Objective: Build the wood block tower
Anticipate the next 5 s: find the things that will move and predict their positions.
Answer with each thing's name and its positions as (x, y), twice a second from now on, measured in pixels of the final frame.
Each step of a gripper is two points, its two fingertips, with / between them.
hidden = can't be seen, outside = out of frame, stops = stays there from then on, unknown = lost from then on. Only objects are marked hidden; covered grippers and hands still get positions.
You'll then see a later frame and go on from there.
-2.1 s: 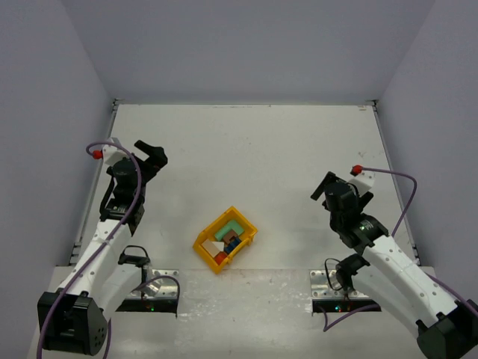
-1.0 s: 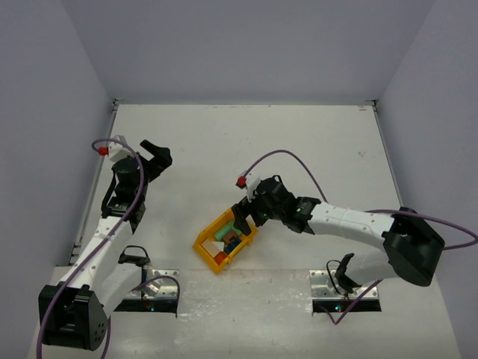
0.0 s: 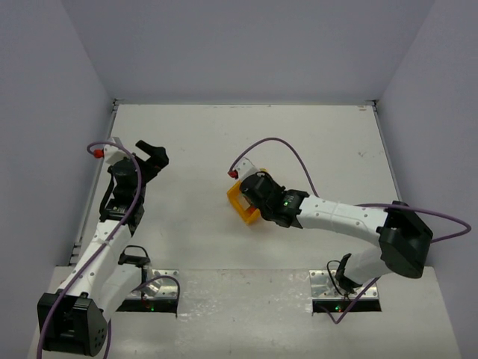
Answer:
yellow plastic bin: (252, 196) (274, 176) (274, 169) (275, 167) (271, 165) (272, 167) (302, 163) (327, 160) (319, 153) (308, 129) (322, 133)
tan rectangular block: (244, 202) hidden hidden hidden hidden hidden hidden (270, 182) stops
robot's left gripper: (142, 163)/(162, 149) (141, 163)/(161, 149) (141, 164)/(161, 149) (141, 164)/(161, 150) (142, 166)/(162, 151) (142, 166)/(162, 152) (143, 166)/(163, 152) (144, 166)/(164, 152) (143, 165)/(164, 152) (147, 165)/(167, 152) (155, 163)/(175, 152)
robot's right gripper: (268, 183)/(269, 182) (290, 169)/(290, 169) (285, 166)/(286, 166) (282, 165)/(283, 164) (270, 168)/(271, 167) (270, 168)/(270, 168) (305, 162)/(305, 162) (345, 173)/(346, 173) (311, 158)/(312, 158) (324, 125)/(325, 126) (343, 135)/(344, 136)

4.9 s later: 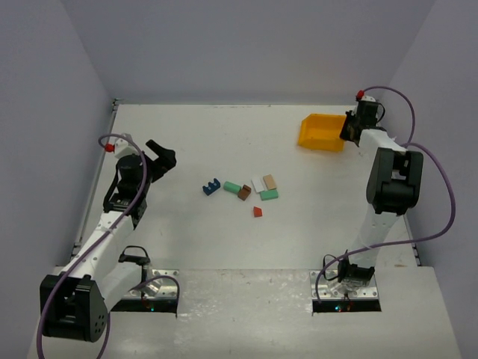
tan rectangular block: (270, 182) (270, 182) (270, 182) (270, 182) (270, 182) hidden (243, 206) (237, 235) hidden (233, 232) (233, 232)
robot's left gripper: (152, 164)/(172, 152) (159, 165)/(179, 154) (164, 159)/(183, 150) (170, 158)/(189, 150) (170, 158)/(189, 150) (170, 159)/(189, 151) (171, 160)/(189, 153) (173, 162)/(191, 155) stops
robot's right gripper: (342, 133)/(342, 133) (333, 131)/(352, 139) (301, 129)/(325, 130) (261, 184)/(283, 176) (267, 183)/(281, 179) (270, 183)/(275, 181) (251, 184)/(255, 179) (238, 238)/(239, 232) (233, 237)/(234, 230) (229, 228)/(239, 204) (261, 205)/(273, 185)

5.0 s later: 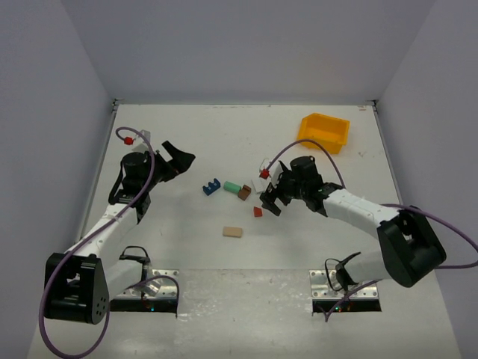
green rectangular block: hidden (269, 194) (269, 194) hidden hidden hidden hidden (235, 231) stops
robot's right gripper: (261, 205)/(273, 185) (265, 202)/(272, 184) (264, 202)/(269, 190) (267, 202)/(269, 197) (262, 208)/(264, 203) (255, 235)/(256, 230) (247, 234)/(248, 228) (232, 233)/(233, 227) (231, 234)/(231, 229) stops

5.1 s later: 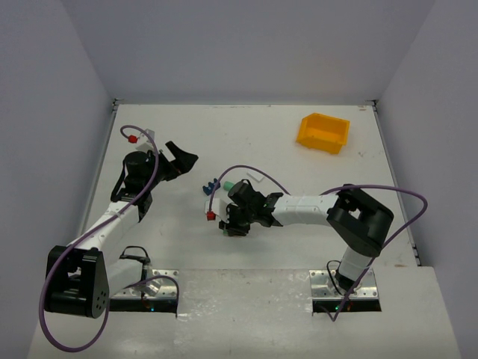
blue notched block: (211, 187) (211, 187) (211, 187) (211, 187) (211, 187) (211, 187) (211, 187) (211, 187) hidden hidden (238, 170)
robot's left gripper: (179, 163)/(197, 157) (178, 162)/(196, 157) (178, 162)/(196, 157) (178, 162)/(196, 157) (178, 163)/(196, 157) (198, 160)/(219, 161) (203, 171)/(225, 176) (205, 179)/(221, 185) (210, 189)/(215, 192) (221, 181)/(226, 183) (236, 173)/(240, 176)
robot's right gripper: (229, 234)/(229, 229) (229, 234)/(229, 229) (229, 234)/(229, 228) (229, 235)/(230, 227) (229, 241)/(232, 221) (230, 207)/(244, 186) (256, 202)/(274, 191) (258, 202)/(276, 191) (259, 200)/(277, 190) (255, 196)/(273, 192) (248, 176)/(261, 177)

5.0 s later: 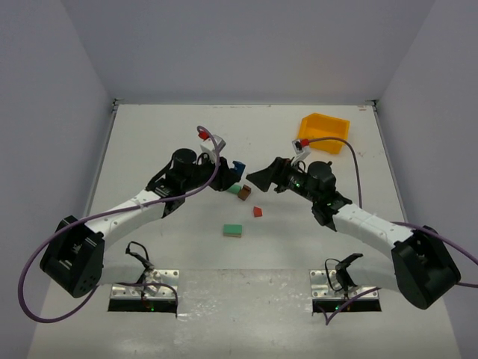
blue notched block: (238, 170) (240, 170) (239, 169) (239, 169) (238, 169) (239, 169) (240, 168) (254, 176) (274, 194) (285, 203) hidden
robot's left gripper: (236, 173)/(240, 176) (238, 174)/(242, 177) (236, 173)/(240, 175) (235, 170)/(239, 173) (237, 173)/(241, 176) (237, 174)/(241, 177) (231, 169)/(248, 181) (219, 155)/(240, 166) (211, 153)/(234, 161) stops
robot's right gripper: (247, 176)/(260, 176) (235, 175)/(246, 175) (234, 173)/(242, 173) (237, 169)/(246, 169) (243, 161)/(253, 162) (237, 167)/(246, 167) (236, 167)/(241, 167) (262, 179)/(268, 178) (279, 199)/(284, 198) (282, 205)/(292, 204) (277, 202)/(282, 199)

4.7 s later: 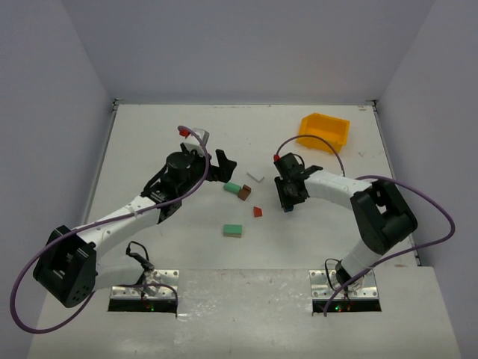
blue notched block: (286, 203) hidden hidden (234, 226) stops
robot's left gripper: (213, 155)/(235, 162) (186, 152)/(209, 150) (165, 158)/(187, 148) (167, 161)/(188, 151) stops
robot's right gripper: (284, 205)/(290, 204) (251, 206)/(254, 200) (235, 223)/(235, 216) (233, 227)/(234, 220) (234, 230)/(235, 223) stops

